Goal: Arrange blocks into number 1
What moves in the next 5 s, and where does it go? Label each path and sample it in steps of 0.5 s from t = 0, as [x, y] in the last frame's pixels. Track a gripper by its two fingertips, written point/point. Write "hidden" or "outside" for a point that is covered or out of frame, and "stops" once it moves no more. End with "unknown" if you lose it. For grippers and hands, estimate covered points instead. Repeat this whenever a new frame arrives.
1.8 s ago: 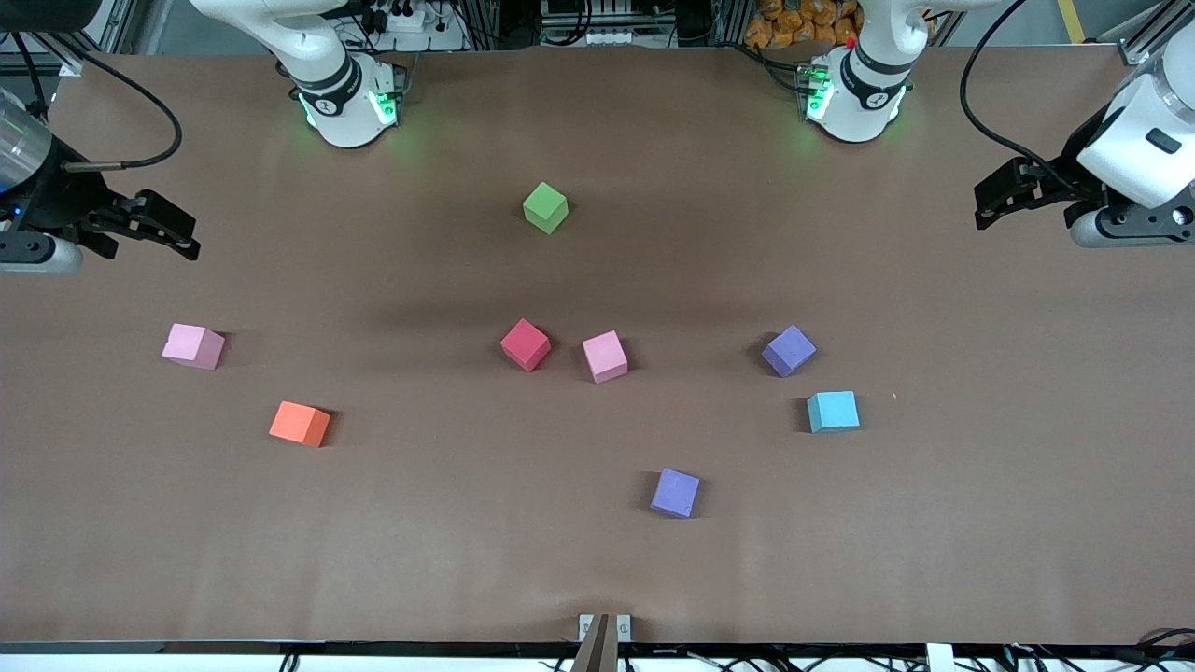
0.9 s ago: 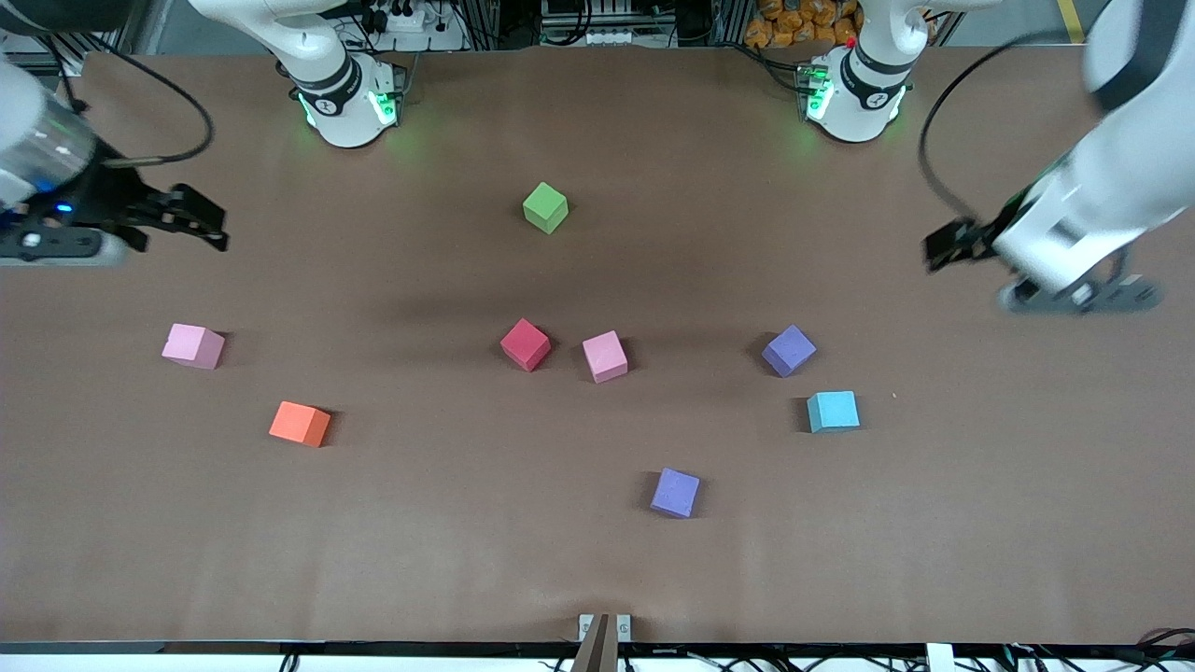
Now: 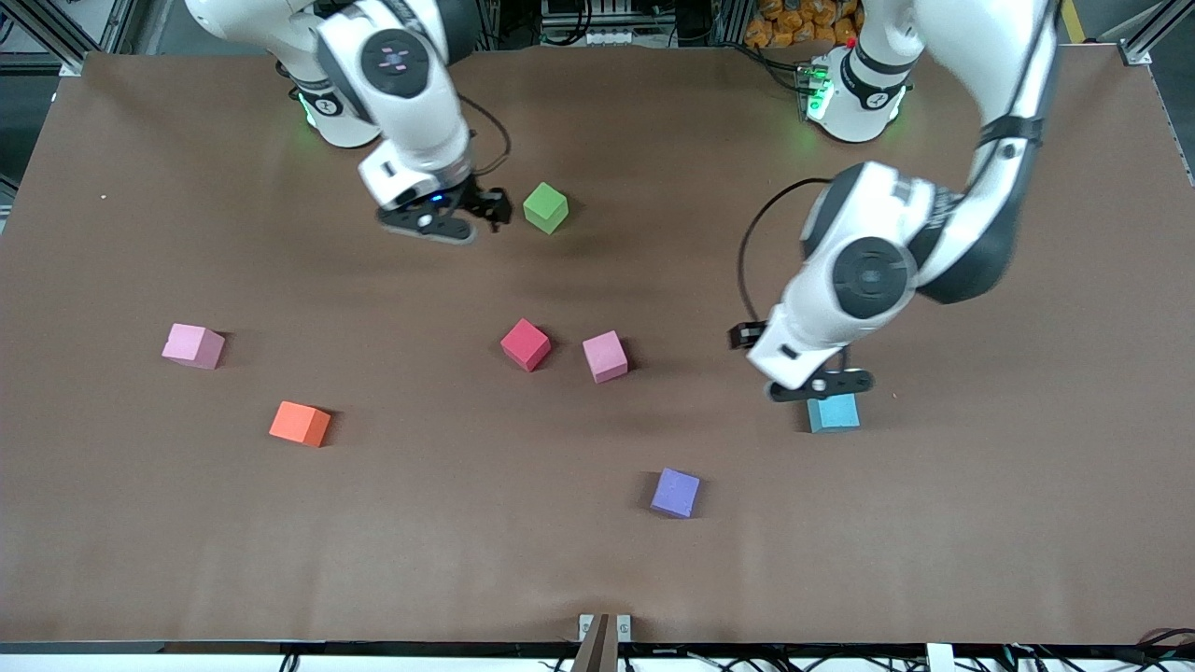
green block: [545, 207] [545, 207] [545, 207] [545, 207] [548, 206] [557, 202] [565, 198] [572, 197] stops
pink block: [605, 357] [605, 357] [605, 357] [605, 357] [606, 357] [608, 358] [609, 360] [613, 363] [614, 364] hidden [560, 254]
robot's left gripper: [748, 344]/[807, 337] [657, 362]/[709, 345] [613, 376]/[658, 352] [593, 376]/[637, 353] [587, 369]/[630, 347] [582, 364]/[625, 343] [589, 364]/[624, 346] [595, 366]/[621, 352] [597, 367]/[621, 354] [584, 343]/[611, 334] [548, 259]/[577, 257]
robot's right gripper: [436, 218]/[491, 228] [500, 192]/[547, 208] [506, 200]/[550, 216] [519, 200]/[560, 218] [521, 199]/[561, 217] [537, 198]/[561, 207] [551, 190]/[576, 192] [558, 192]/[583, 193] [560, 191]/[604, 191] [533, 184]/[582, 180] [397, 243]/[454, 238]

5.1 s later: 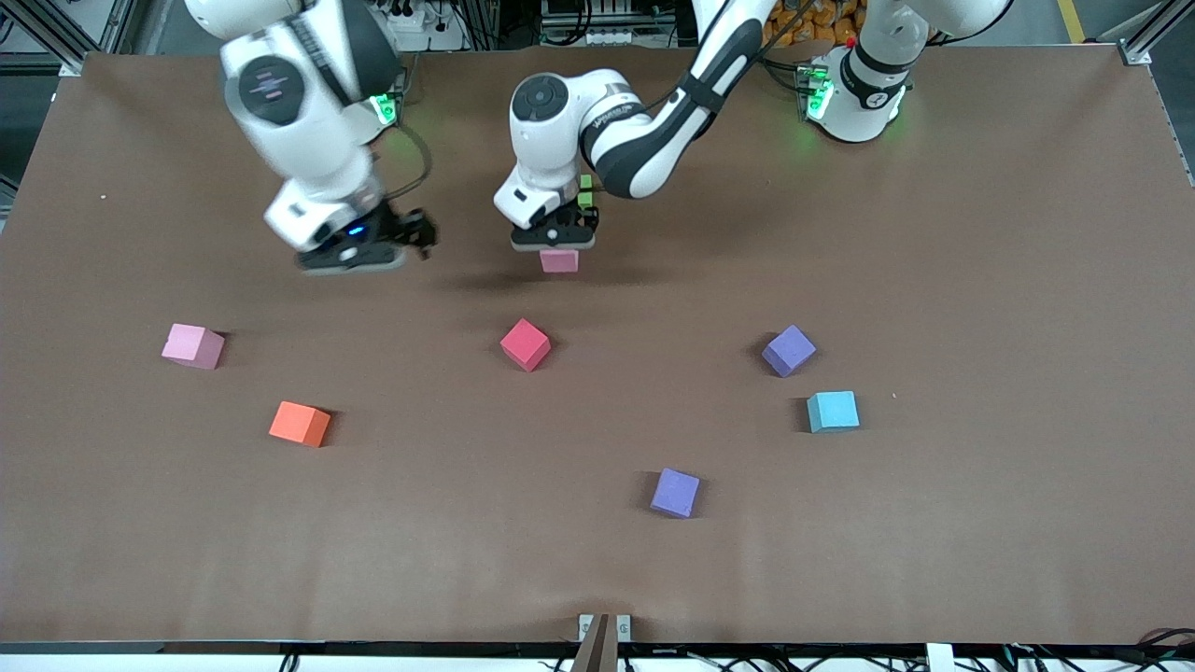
pink block: [560, 254] [569, 251] [571, 247] [573, 239] [571, 232] stops
robot's left gripper: [544, 248]/[573, 247] [557, 245]/[584, 245] [556, 242]/[583, 241] [559, 233]/[586, 233] [557, 227]/[583, 228] [555, 221]/[581, 222] [545, 220]/[589, 221] [587, 283]/[638, 274] [723, 369]/[768, 341] [796, 396]/[831, 361] [779, 370]/[810, 336]
robot's right gripper: [369, 257]/[427, 253] [335, 301]/[391, 306] [416, 337]/[462, 352] [460, 330]/[502, 348] [457, 334]/[498, 353] [420, 345]/[460, 367] [393, 353]/[434, 373] [398, 352]/[439, 371] [452, 330]/[494, 351] [486, 315]/[528, 338] [497, 327]/[538, 351]

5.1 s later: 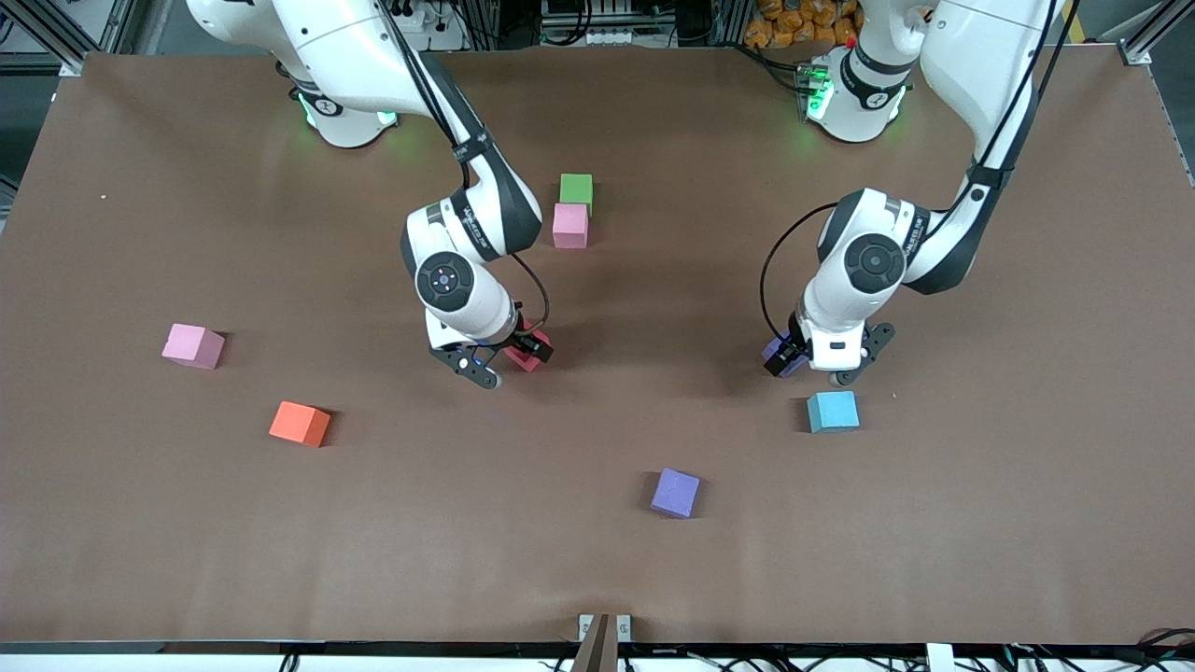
red block: [527, 343] [531, 346] [544, 330] [556, 298] [558, 278] [564, 270] [564, 264] stops
purple block: [788, 351] [788, 351] [789, 353] [791, 360] [776, 363] [743, 353] [743, 353] [743, 353] [737, 353] [690, 347] [607, 332]
robot's left gripper: [775, 367]/[806, 333] [770, 362]/[801, 328] [774, 358]/[795, 337] [778, 367]/[798, 346] [761, 368]/[783, 350] [727, 353]/[751, 337] [728, 353]/[751, 338] [727, 353]/[751, 337] [724, 353]/[748, 338] [677, 344]/[705, 334] [592, 325]/[621, 320]
robot's right gripper: [498, 328]/[538, 352] [506, 336]/[541, 357] [529, 322]/[556, 333] [544, 284]/[571, 288] [542, 272]/[568, 273] [549, 268]/[575, 269] [550, 262]/[576, 262] [555, 258]/[580, 258] [545, 255]/[585, 255] [454, 276]/[508, 279] [286, 344]/[341, 354]

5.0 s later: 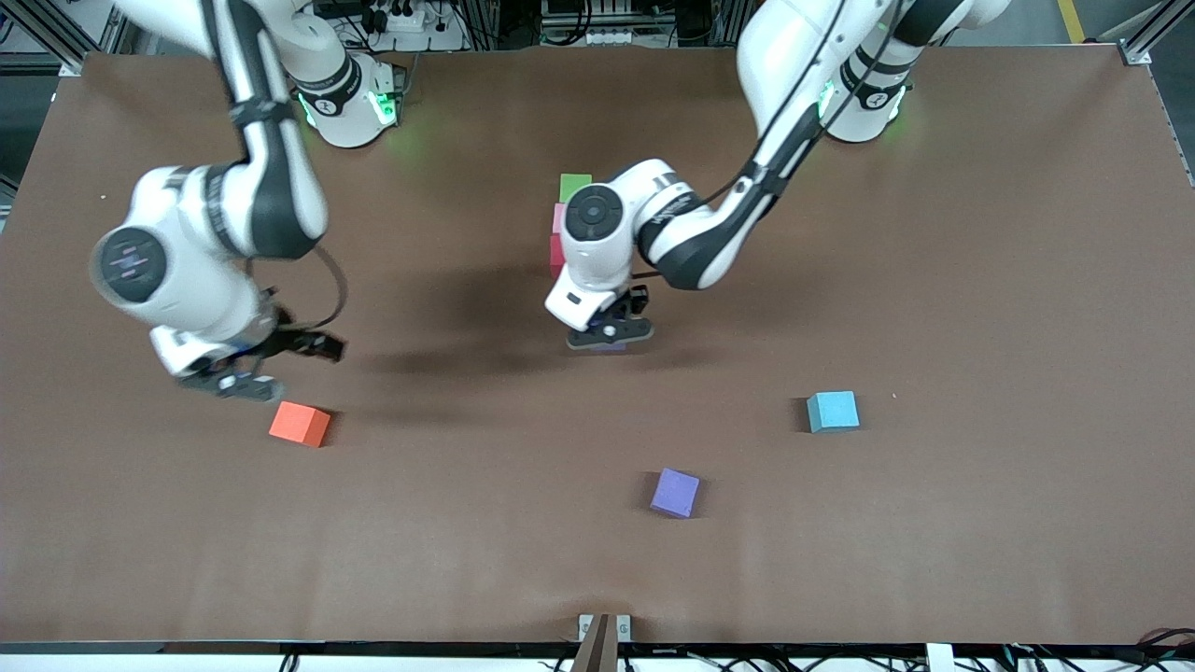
purple block: [607, 332] [584, 311] [580, 305] [576, 299] [572, 293] [569, 289] stops
orange block: [301, 424] [301, 424] [301, 424] [302, 424] [303, 424] [310, 425] [323, 422] [361, 412] [414, 399] [469, 380] [533, 348]
robot's left gripper: [591, 324]/[620, 320] [567, 303]/[595, 300] [561, 294]/[589, 292] [559, 291]/[586, 289] [556, 288]/[583, 285] [552, 282]/[580, 280] [550, 280]/[580, 277] [539, 279]/[586, 275] [568, 309]/[618, 298] [695, 376]/[751, 358] [836, 406]/[895, 389]
robot's right gripper: [284, 345]/[340, 354] [241, 397]/[293, 406] [250, 418]/[298, 426] [260, 427]/[307, 434] [267, 427]/[313, 435] [292, 431]/[323, 435] [299, 431]/[331, 433] [337, 425]/[370, 426] [393, 413]/[427, 413] [455, 388]/[489, 389] [524, 349]/[557, 351]

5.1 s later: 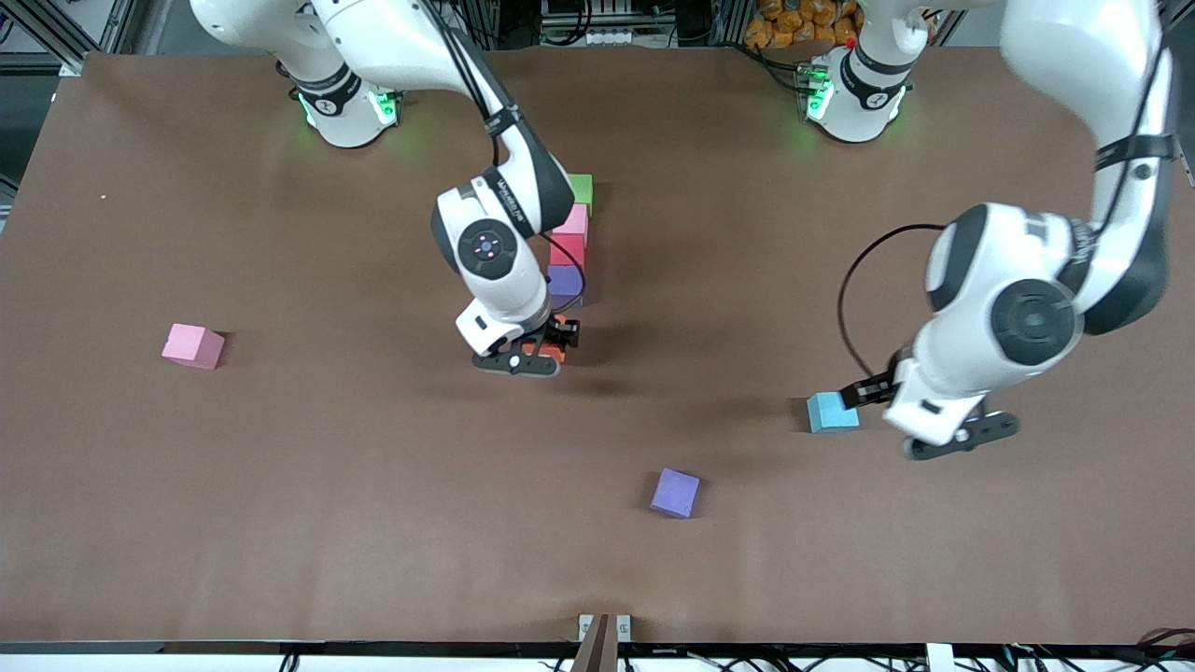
orange block: [545, 342] [555, 326] [560, 318] stops
robot's left gripper: [856, 401]/[915, 383] [911, 339]/[968, 317] [936, 304]/[1003, 294] [990, 257]/[1066, 258] [993, 236]/[1071, 240] [990, 236]/[1069, 241] [992, 236]/[1071, 241] [994, 237]/[1075, 241] [990, 239]/[1069, 240] stops
robot's right gripper: [528, 344]/[561, 347] [536, 333]/[568, 336] [543, 325]/[575, 327] [545, 323]/[576, 326] [536, 323]/[582, 326] [494, 348]/[546, 353] [386, 365]/[448, 370] [275, 362]/[343, 369] [118, 329]/[188, 332] [37, 287]/[108, 290] [21, 243]/[95, 249]

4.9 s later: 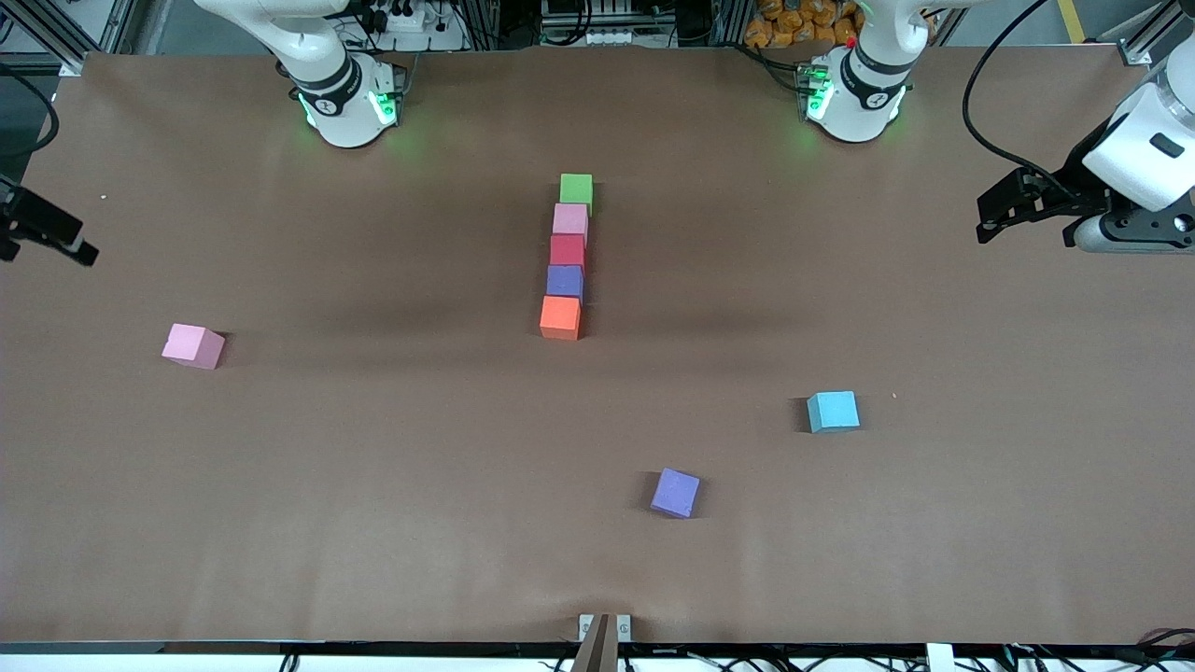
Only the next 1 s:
robot's right gripper: [22, 254]/[95, 259] [21, 230]/[98, 231] [38, 233]/[115, 230]

